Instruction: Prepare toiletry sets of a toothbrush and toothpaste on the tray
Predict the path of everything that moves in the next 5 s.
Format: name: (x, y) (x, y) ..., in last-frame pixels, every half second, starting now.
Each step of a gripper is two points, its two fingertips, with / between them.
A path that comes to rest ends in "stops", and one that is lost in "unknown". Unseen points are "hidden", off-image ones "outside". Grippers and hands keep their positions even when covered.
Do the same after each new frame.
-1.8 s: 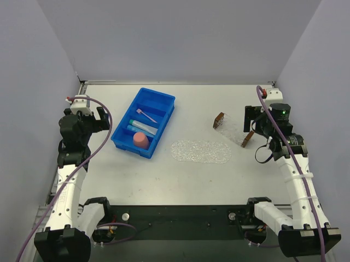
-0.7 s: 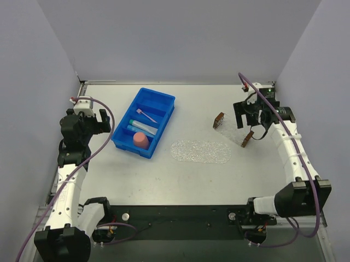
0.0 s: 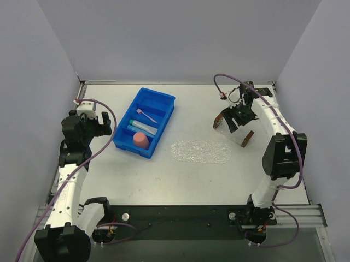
clear holder with brown ends: (234, 130) (234, 130) (234, 130) (234, 131) (234, 130) (221, 136) (212, 141) (205, 145) (199, 148) (194, 150) (193, 150)
robot's right gripper: (231, 132)/(240, 126) (226, 135)/(232, 131) (226, 135)/(232, 130) (229, 133)/(231, 131) (230, 134)/(232, 132) (219, 138)/(220, 135) (211, 144)/(212, 141) (205, 148)/(206, 144) (196, 152)/(196, 149) (193, 152)/(194, 149) (193, 152)/(193, 149)

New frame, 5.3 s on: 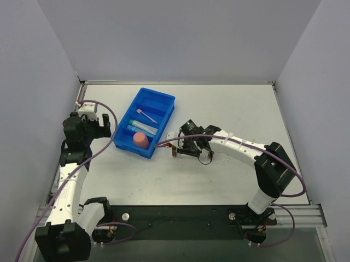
robot's left gripper: (89, 122)/(109, 123) (89, 122)/(110, 123) (89, 122)/(110, 123) (90, 123)/(110, 124) (90, 123)/(110, 124) (91, 124)/(111, 126) (104, 118)/(123, 125) (128, 125)/(144, 134) (131, 131)/(146, 140) (132, 133)/(146, 142) (135, 136)/(146, 143)
robot's right gripper: (192, 153)/(192, 150) (192, 155)/(193, 152) (192, 155)/(192, 152) (192, 155)/(192, 152) (192, 156)/(193, 150) (192, 156)/(194, 146) (192, 151)/(195, 139) (199, 135)/(205, 125) (202, 135)/(208, 126) stops

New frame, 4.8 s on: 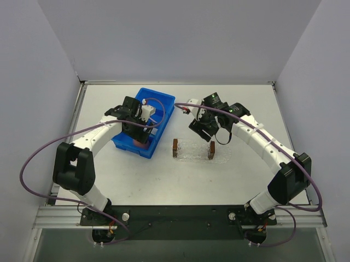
pink cup: (141, 140) (139, 140) (139, 132) (146, 110) (149, 98) (150, 97) (152, 101) (160, 105) (198, 100) (225, 105) (233, 113)
robot's left gripper: (134, 136)/(147, 143) (135, 136)/(146, 143) (128, 122)/(140, 129) (135, 98)/(145, 106) (137, 92)/(146, 99) (137, 92)/(146, 100) (140, 98)/(148, 106) (135, 102)/(145, 107) (114, 101)/(129, 105) (107, 109)/(123, 111) (104, 113)/(121, 114)
robot's right gripper: (202, 137)/(208, 127) (203, 137)/(209, 128) (198, 131)/(205, 122) (176, 107)/(180, 105) (166, 91)/(167, 93) (157, 97)/(157, 98) (157, 101)/(157, 101) (165, 103)/(165, 103) (198, 101)/(198, 101) (223, 109)/(223, 109) (232, 115)/(233, 115)

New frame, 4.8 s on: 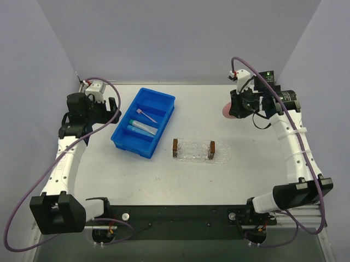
pink cup: (232, 109) (235, 120) (232, 135) (229, 141) (226, 145) (226, 147) stops
robot's left gripper: (104, 111)/(121, 112) (105, 115)/(121, 116) (104, 116)/(121, 117) (103, 117)/(120, 119) (103, 118)/(120, 119) (103, 118)/(120, 120) (103, 118)/(119, 120) (103, 118)/(119, 120) (103, 121)/(120, 122) stops
robot's right gripper: (230, 113)/(230, 113) (233, 124)/(233, 124) (229, 139)/(229, 139) (223, 144)/(224, 144) (222, 150)/(222, 150) (222, 151)/(222, 151) (221, 152)/(221, 152) (221, 152)/(221, 152) (221, 153)/(221, 153) (221, 155)/(222, 153) (220, 154)/(223, 151)

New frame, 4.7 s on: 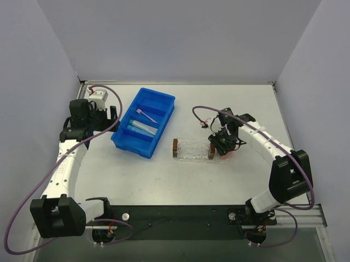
robot's left gripper: (103, 121)/(120, 122) (103, 121)/(120, 123) (104, 122)/(120, 123) (116, 109)/(131, 113) (128, 111)/(140, 120) (133, 111)/(143, 122) (135, 117)/(143, 129) (135, 114)/(141, 126) (135, 118)/(140, 130) (135, 121)/(139, 132) (135, 121)/(139, 133)
robot's right gripper: (220, 155)/(223, 153) (220, 152)/(223, 149) (223, 147)/(227, 143) (224, 132)/(228, 128) (225, 120)/(229, 117) (219, 126)/(222, 124) (212, 123)/(215, 121) (208, 124)/(212, 121) stops

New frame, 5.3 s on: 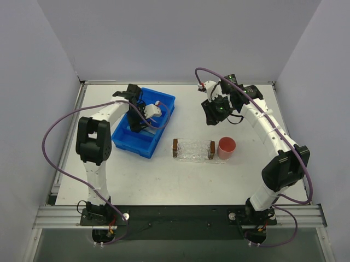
robot's left gripper: (135, 121)/(138, 133) (136, 122)/(139, 132) (137, 123)/(139, 130) (140, 127)/(140, 127) (141, 123)/(142, 126) (143, 126)/(145, 132) (147, 122)/(149, 129) (148, 122)/(150, 129) (149, 123)/(150, 129) (151, 124)/(151, 126) (150, 124)/(151, 126)

